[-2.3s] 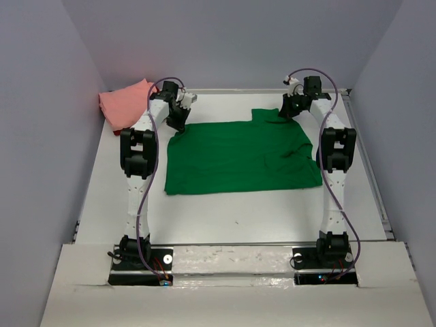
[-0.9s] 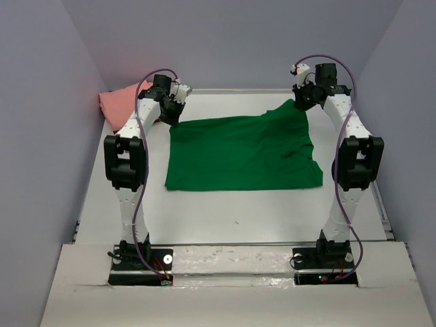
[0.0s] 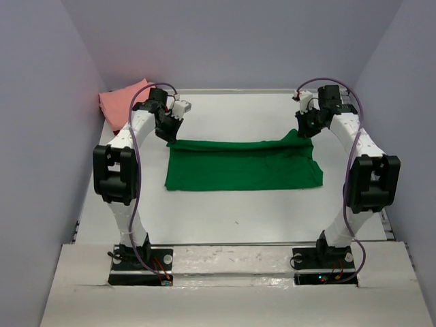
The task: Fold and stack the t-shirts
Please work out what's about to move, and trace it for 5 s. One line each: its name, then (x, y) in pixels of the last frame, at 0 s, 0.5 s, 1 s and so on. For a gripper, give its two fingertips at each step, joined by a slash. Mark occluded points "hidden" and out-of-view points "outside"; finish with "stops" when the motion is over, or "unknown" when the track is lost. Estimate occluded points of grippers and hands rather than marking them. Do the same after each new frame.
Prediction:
robot's left gripper: (175, 142)/(175, 142) (175, 145)/(175, 145) (176, 151)/(176, 151) (176, 157)/(176, 157) (168, 156)/(182, 165) (167, 140)/(182, 150) (167, 114)/(184, 125) (177, 124)/(193, 138) (186, 142)/(199, 155) (191, 144)/(203, 158) (191, 158)/(202, 171)
robot's right gripper: (299, 135)/(299, 135) (300, 147)/(300, 147) (299, 151)/(299, 151) (298, 161)/(298, 161) (295, 168)/(299, 166) (290, 167)/(307, 160) (299, 134)/(318, 125) (304, 158)/(325, 150) (289, 172)/(307, 169) (283, 159)/(300, 156) (284, 162)/(300, 158)

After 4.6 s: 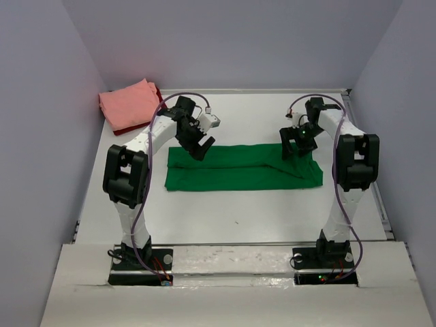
green t-shirt: (244, 168) (244, 168) (244, 167) (243, 165) (239, 161) (236, 158) (238, 163) (237, 166) stops
robot's left gripper: (191, 146)/(203, 160) (190, 159)/(202, 172) (189, 162)/(201, 174) (188, 162)/(200, 174) (187, 162)/(199, 175) (191, 174)/(203, 187) (205, 187)/(215, 201) (210, 192)/(220, 205) (207, 201)/(217, 215) (216, 202)/(225, 213) (218, 200)/(226, 212)
robot's right gripper: (283, 159)/(299, 156) (284, 162)/(300, 159) (286, 166)/(302, 162) (282, 158)/(299, 155) (276, 138)/(292, 135) (269, 128)/(282, 127) (252, 127)/(263, 124) (247, 128)/(258, 125) (252, 122)/(266, 116) (256, 111)/(273, 105) (263, 101)/(280, 94)

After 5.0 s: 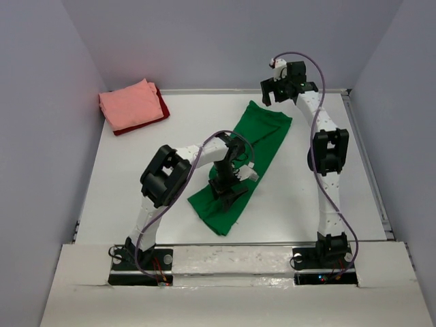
green t-shirt: (240, 168) (238, 168) (238, 168) (238, 168) (238, 168) (238, 168) (237, 166) (237, 163) (233, 161) (229, 162) (228, 162)
robot's left gripper: (217, 200)/(226, 212) (208, 151)/(221, 165) (191, 129)/(207, 140) (180, 126)/(198, 137) (176, 124)/(195, 135) (170, 117)/(189, 128) (170, 116)/(189, 127) (167, 114)/(187, 125) stops
robot's right gripper: (263, 101)/(280, 94) (276, 87)/(295, 78) (267, 129)/(282, 124) (260, 138)/(275, 132) (260, 135)/(274, 130) (264, 142)/(279, 138) (263, 142)/(279, 137) (259, 132)/(274, 127) (251, 127)/(264, 123) (243, 126)/(253, 124) (243, 127)/(255, 124)

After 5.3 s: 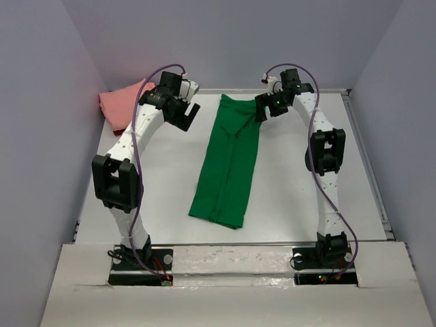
green t-shirt: (228, 162) (228, 162) (228, 162) (228, 162) (228, 162) (228, 162) (228, 162) (228, 163) (230, 165) (234, 166) (242, 162)
robot's left gripper: (167, 116)/(186, 127) (170, 122)/(189, 133) (182, 153)/(196, 167) (182, 167)/(194, 180) (189, 168)/(200, 182) (190, 164)/(201, 178) (189, 160)/(202, 174) (186, 156)/(199, 169) (163, 150)/(181, 160) (158, 147)/(177, 156) (159, 148)/(177, 157)
robot's right gripper: (256, 122)/(270, 116) (257, 134)/(269, 131) (263, 179)/(272, 178) (255, 168)/(266, 165) (236, 155)/(244, 148) (241, 174)/(246, 168) (229, 184)/(233, 176) (227, 195)/(229, 186) (230, 204)/(232, 195) (236, 206)/(240, 195) (248, 200)/(254, 188)

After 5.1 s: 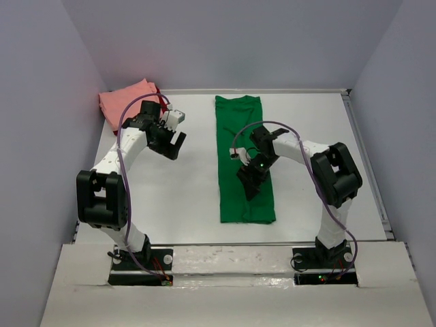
green t-shirt: (243, 161) (243, 156) (243, 151) stops
robot's left gripper: (159, 148)/(177, 157) (160, 148)/(178, 157) (161, 148)/(178, 158) (166, 143)/(184, 154) (200, 152)/(212, 168) (199, 178)/(208, 193) (207, 189)/(213, 202) (215, 193)/(221, 205) (218, 187)/(227, 198) (213, 182)/(225, 194) (216, 187)/(226, 197)
robot's right gripper: (249, 199)/(256, 187) (249, 190)/(257, 178) (243, 183)/(251, 172) (253, 186)/(263, 173) (264, 179)/(274, 162) (277, 201)/(289, 185) (273, 198)/(285, 188) (270, 200)/(281, 192) stops

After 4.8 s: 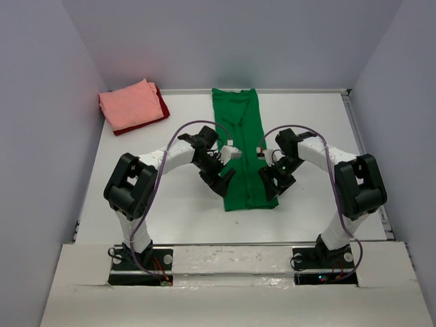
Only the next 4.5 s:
robot's left gripper: (216, 185)/(226, 197) (214, 186)/(224, 195) (205, 180)/(213, 187) (212, 190)/(218, 196) (218, 196)/(223, 202) (227, 205)/(231, 211) (232, 213)/(233, 214) (233, 210)/(234, 212) (228, 205)/(230, 210) (226, 208)/(228, 212)
robot's right gripper: (267, 201)/(278, 194) (267, 199)/(278, 193) (266, 199)/(279, 191) (266, 199)/(279, 191) (262, 202)/(274, 196) (262, 202)/(274, 196) (268, 194)/(281, 187) (275, 188)/(290, 180) stops

